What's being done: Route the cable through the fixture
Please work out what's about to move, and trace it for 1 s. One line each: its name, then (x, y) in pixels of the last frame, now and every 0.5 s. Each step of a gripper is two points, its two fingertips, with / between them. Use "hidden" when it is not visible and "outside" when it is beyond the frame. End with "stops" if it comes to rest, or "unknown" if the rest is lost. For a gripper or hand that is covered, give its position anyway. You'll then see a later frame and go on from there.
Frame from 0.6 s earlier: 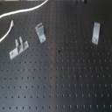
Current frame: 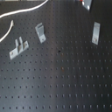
robot gripper: (85, 8)/(89, 11) (74, 22)/(78, 25) (58, 32)/(62, 36)

